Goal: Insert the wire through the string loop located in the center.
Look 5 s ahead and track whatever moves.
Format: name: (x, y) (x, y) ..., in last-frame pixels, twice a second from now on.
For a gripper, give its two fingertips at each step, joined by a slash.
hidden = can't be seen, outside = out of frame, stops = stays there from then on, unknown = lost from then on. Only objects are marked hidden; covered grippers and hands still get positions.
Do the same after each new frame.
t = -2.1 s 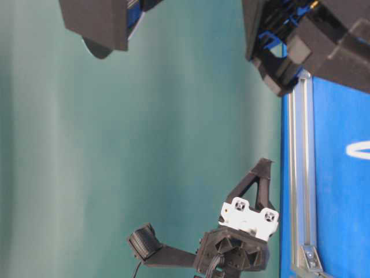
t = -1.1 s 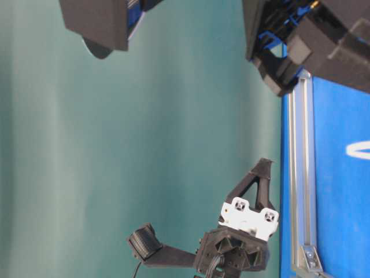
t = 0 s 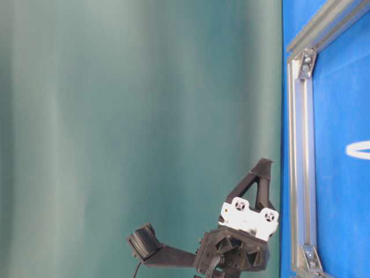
black USB wire: hidden hidden (365, 96) (362, 102) (362, 102) (361, 103) (360, 103) (359, 107) (358, 113) (361, 131) (363, 148)
right gripper: outside outside (359, 59)/(365, 55) (355, 61)/(362, 57) (355, 61)/(362, 57) (353, 62)/(361, 58) (353, 63)/(360, 58) (352, 69)/(359, 65) (351, 79)/(359, 75) (354, 103)/(362, 99) (357, 127)/(365, 123)

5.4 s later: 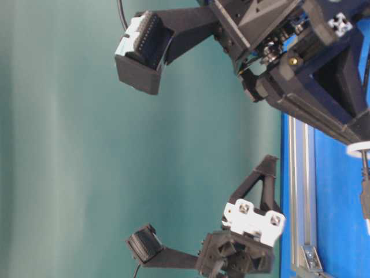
black USB wire: (365, 162) (365, 162) (367, 160) (368, 159) stops
left gripper: (269, 155)/(275, 158) (299, 178)/(308, 182) (312, 186)/(322, 191) (313, 186)/(330, 195) (339, 185)/(356, 200) (364, 185)/(369, 203) (369, 185)/(369, 204) (369, 185)/(369, 204) (369, 187)/(369, 200) (369, 191)/(369, 195) (369, 192)/(369, 196)
right gripper: (360, 146)/(368, 142) (360, 146)/(368, 142) (361, 146)/(369, 142) (362, 146)/(369, 142) (362, 146)/(369, 142) (362, 146)/(369, 142) (362, 146)/(369, 142) (362, 146)/(369, 142) (362, 146)/(369, 142) (362, 145)/(369, 141) (360, 143)/(369, 133)

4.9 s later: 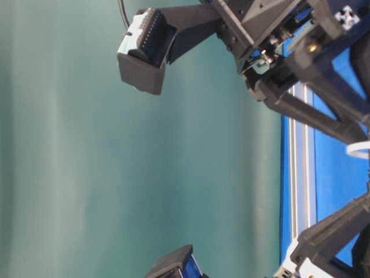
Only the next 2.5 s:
black USB wire: (369, 156) (369, 156) (351, 185) (362, 246) (364, 256) hidden
left gripper: (369, 192)/(369, 196) (369, 192)/(369, 196) (355, 267)/(363, 268) outside outside outside
right gripper: (361, 143)/(369, 134) (356, 144)/(369, 126) (354, 140)/(369, 122) (352, 137)/(369, 116) stops

